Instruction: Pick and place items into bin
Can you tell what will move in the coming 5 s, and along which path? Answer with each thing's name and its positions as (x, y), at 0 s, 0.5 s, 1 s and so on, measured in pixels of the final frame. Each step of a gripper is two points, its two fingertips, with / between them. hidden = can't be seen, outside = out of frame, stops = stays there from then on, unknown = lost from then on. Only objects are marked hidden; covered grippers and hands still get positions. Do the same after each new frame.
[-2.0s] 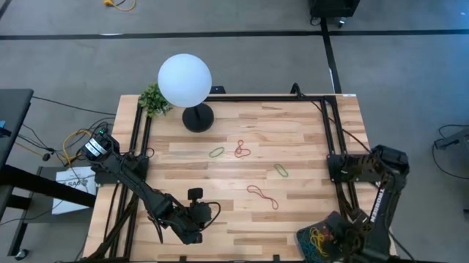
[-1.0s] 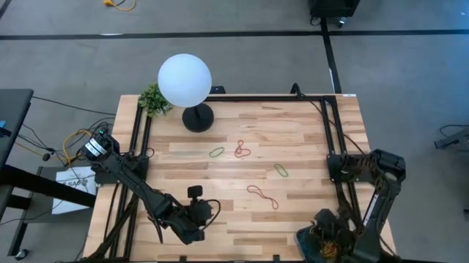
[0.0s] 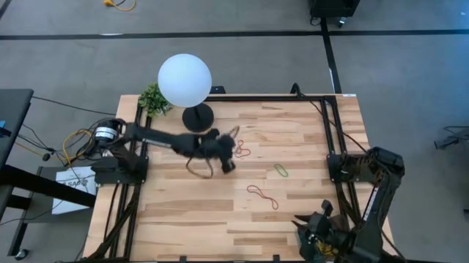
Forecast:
twisted red rubber band: (242, 150) (242, 150) (242, 150) (242, 149) (243, 149) (244, 149) (244, 158) (240, 175) (229, 196) (218, 212) (213, 215)
robot's left gripper: (231, 150)/(233, 154) (231, 144)/(233, 147) (232, 143)/(234, 146) (234, 146)/(236, 149) (237, 144)/(239, 147) (239, 145)/(241, 149) (239, 150)/(240, 150) (247, 169)/(247, 169) (226, 204)/(226, 204) (214, 214)/(214, 214) (212, 214)/(212, 214)
robot's right gripper: (293, 221)/(295, 217) (290, 218)/(292, 215) (290, 218)/(292, 214) (290, 217)/(292, 214) (290, 215)/(292, 211) (289, 215)/(291, 211) (288, 215)/(290, 212) (277, 216)/(280, 212) (261, 214)/(263, 211) (223, 221)/(224, 217) (211, 224)/(212, 220)

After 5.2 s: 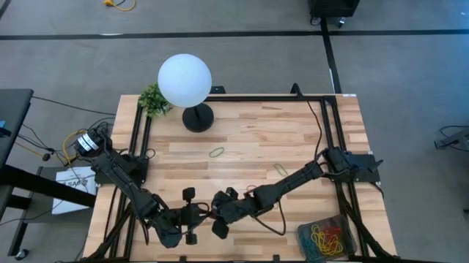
robot's right gripper: (210, 218)/(211, 215) (210, 218)/(211, 215) (209, 218)/(211, 214) (209, 217)/(211, 214) (210, 216)/(210, 216) (210, 216)/(210, 216) (210, 214)/(210, 214) (211, 212)/(211, 212) (212, 212)/(212, 212) (235, 224)/(235, 224) (314, 229)/(314, 229)

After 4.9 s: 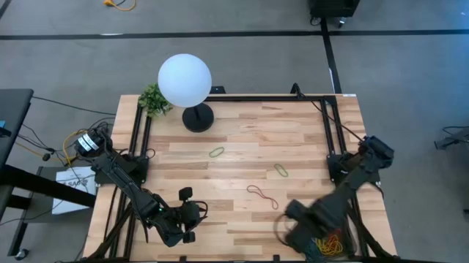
robot's right gripper: (304, 229)/(304, 229) (341, 241)/(341, 241) (340, 238)/(343, 236) (325, 233)/(328, 230) (287, 207)/(290, 203) (269, 197)/(270, 193) (263, 197)/(264, 194) (266, 197)/(267, 193) (266, 195)/(268, 192) (268, 201)/(269, 198) (266, 196)/(266, 194)

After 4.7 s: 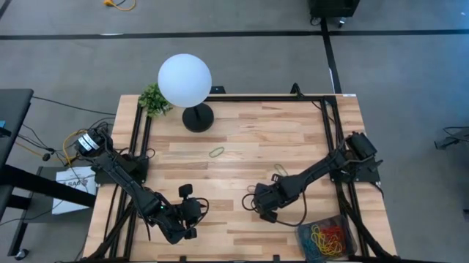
long red rubber band: (263, 197) (263, 197) (286, 209) (314, 225) (331, 235) hidden hidden (331, 232) stops
robot's right gripper: (267, 199)/(268, 195) (266, 193)/(266, 193) (293, 196)/(293, 196) (330, 229)/(330, 229) (338, 231)/(341, 229) (325, 227)/(329, 224) (294, 199)/(298, 196) (289, 178)/(292, 175) (292, 157)/(296, 155) (278, 174)/(281, 172) (279, 175)/(282, 173)

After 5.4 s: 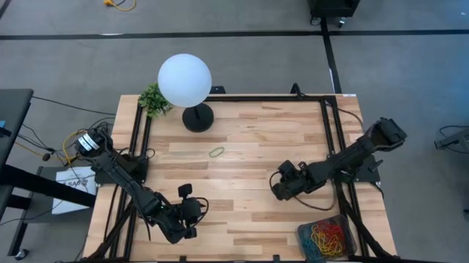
green rubber band: hidden (298, 225) hidden hidden hidden (326, 224) stops
robot's left gripper: (206, 207)/(206, 212) (205, 207)/(206, 212) (205, 208)/(206, 213) (205, 208)/(206, 213) (208, 200)/(209, 204) (214, 158)/(216, 162) (218, 153)/(220, 156) (217, 151)/(219, 155) (215, 154)/(217, 157) stops
robot's right gripper: (281, 178)/(281, 178) (298, 229)/(298, 229) (325, 242)/(326, 242) (324, 248)/(327, 245) (305, 235)/(307, 232) (279, 206)/(280, 203) (275, 202)/(277, 198) stops

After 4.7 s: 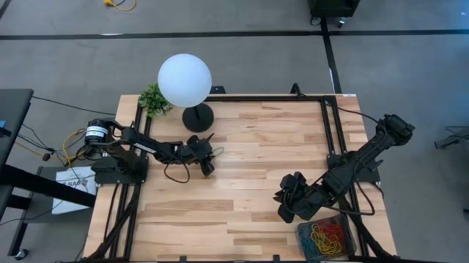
green rubber band: (216, 152) (216, 152) (216, 151) (218, 152) (237, 196) (240, 209) (235, 213) stops
robot's left gripper: (213, 153)/(214, 157) (213, 154)/(214, 157) (214, 154)/(216, 157) (217, 157)/(217, 157) (237, 191)/(237, 191) (238, 209)/(238, 210) (235, 214)/(235, 214) (234, 214)/(234, 214) stops
robot's right gripper: (274, 199)/(275, 195) (274, 199)/(275, 195) (274, 199)/(275, 195) (273, 198)/(274, 194) (269, 196)/(271, 192) (257, 198)/(258, 194) (235, 207)/(236, 203) (232, 218)/(232, 214) (236, 224)/(235, 220) (232, 214)/(232, 210) (233, 214)/(234, 211)

